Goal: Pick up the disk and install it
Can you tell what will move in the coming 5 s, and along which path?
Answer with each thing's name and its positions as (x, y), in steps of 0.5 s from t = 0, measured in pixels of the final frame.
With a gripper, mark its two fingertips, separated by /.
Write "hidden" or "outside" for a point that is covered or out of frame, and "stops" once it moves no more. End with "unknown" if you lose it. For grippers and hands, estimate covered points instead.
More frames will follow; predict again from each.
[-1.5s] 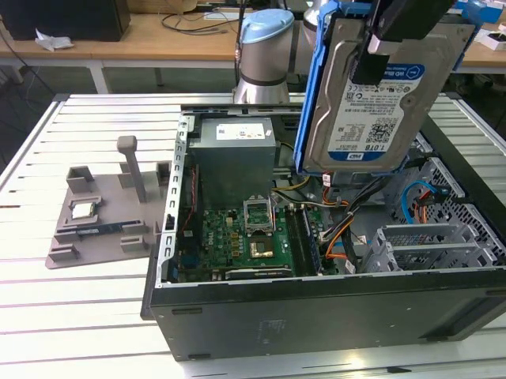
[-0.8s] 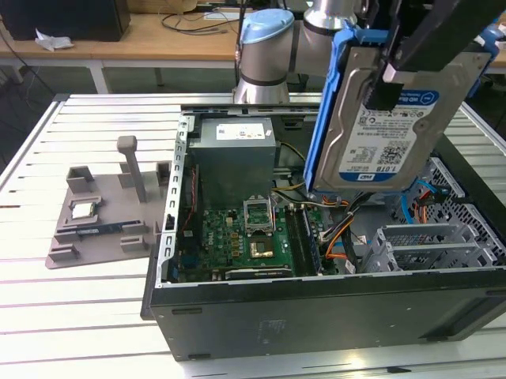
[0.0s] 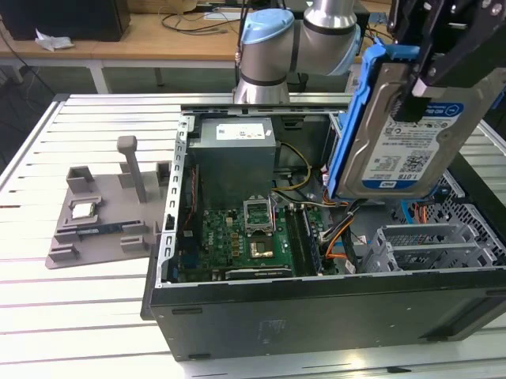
hard drive in blue caddy: (416, 123) (427, 127) (438, 131) (447, 134) (454, 137) (459, 142) (462, 148) (465, 153) (468, 157) (469, 162) (468, 170)
black robot gripper: (406, 118)/(399, 110) (422, 122)/(414, 113) (437, 126)/(429, 117) (449, 129)/(440, 120) (457, 132)/(448, 123) (463, 137)/(454, 128) (466, 145)/(457, 137) (470, 150)/(461, 142) (474, 155)/(465, 147) (478, 160)/(468, 152) (480, 169)/(470, 160)

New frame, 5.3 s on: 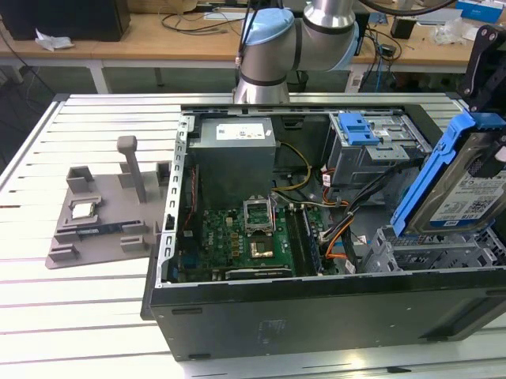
hard drive in blue caddy: (468, 175) (469, 175) (469, 175) (469, 175) (470, 175) (467, 178) (462, 180) (458, 183) (453, 186) (449, 191) (444, 198)
black robot gripper: (481, 174)/(471, 166) (482, 174)/(473, 166) (482, 174)/(473, 166) (483, 174)/(473, 166) (484, 174)/(474, 166) (481, 177)/(471, 168) (476, 179)/(467, 171) (472, 182)/(463, 174) (468, 185)/(459, 176) (463, 191)/(455, 182) (458, 197)/(450, 189)

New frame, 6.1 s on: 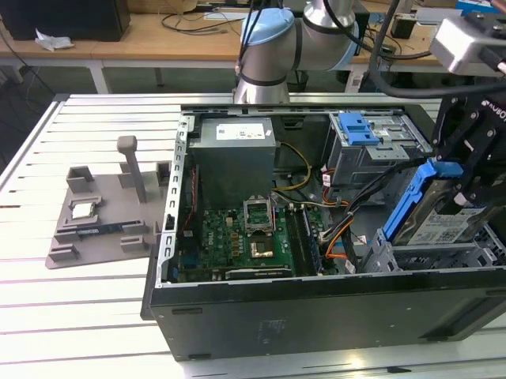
hard drive in blue caddy: (435, 212) (428, 226) (421, 241) (414, 256) stops
black robot gripper: (447, 212)/(440, 203) (444, 210)/(436, 201) (442, 208)/(433, 199) (440, 206)/(429, 197) (440, 205)/(429, 197) (445, 205)/(435, 197) (459, 203)/(450, 196) (460, 201)/(450, 193) (458, 199)/(447, 188) (456, 197)/(444, 184) (454, 194)/(441, 180)

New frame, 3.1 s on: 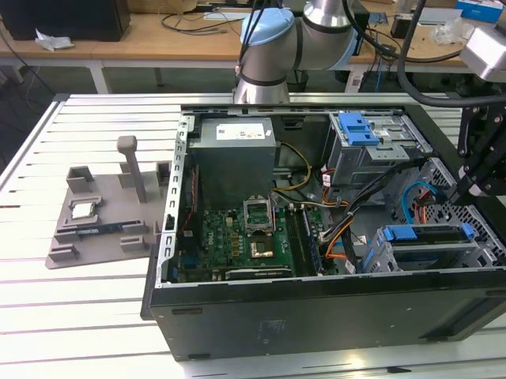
black robot gripper: (462, 203)/(453, 196) (460, 201)/(450, 192) (458, 198)/(447, 188) (456, 196)/(443, 183) (453, 194)/(440, 179) (449, 195)/(436, 180) (451, 200)/(438, 186) (451, 200)/(440, 187) (449, 197)/(442, 190) (449, 197)/(442, 189) (451, 200)/(439, 186)

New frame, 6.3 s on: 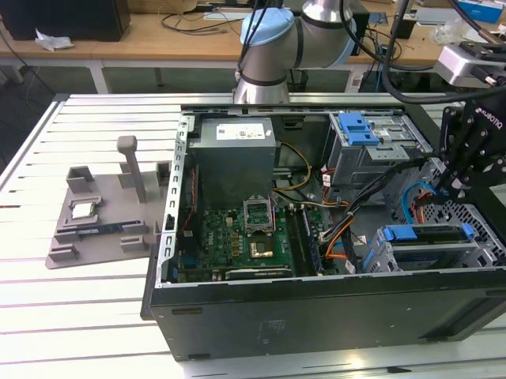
red and orange power cable: (423, 207) (426, 210) (428, 213) (428, 215) (429, 216) stops
black robot gripper: (443, 201)/(440, 197) (447, 213)/(442, 207) (451, 223)/(444, 216) (449, 225)/(442, 219) (449, 227)/(442, 221) (448, 229)/(441, 223) (448, 230)/(441, 223) (448, 233)/(440, 223) (453, 225)/(441, 213) (458, 219)/(444, 204) (463, 214)/(449, 200)

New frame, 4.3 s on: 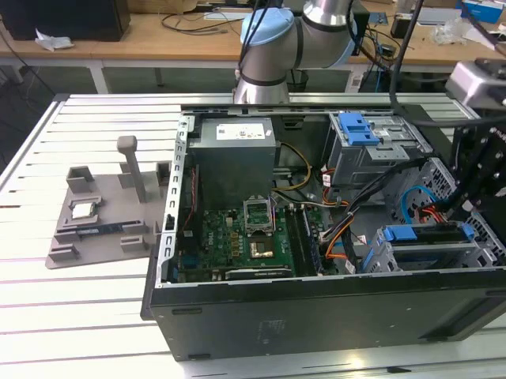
black robot gripper: (456, 220)/(442, 206) (461, 216)/(447, 202) (466, 211)/(452, 198) (469, 208)/(455, 195) (463, 210)/(451, 199) (458, 212)/(448, 203) (452, 215)/(444, 207) (447, 217)/(440, 211) (444, 222)/(437, 216) (444, 224)/(436, 219) (443, 227)/(436, 222)

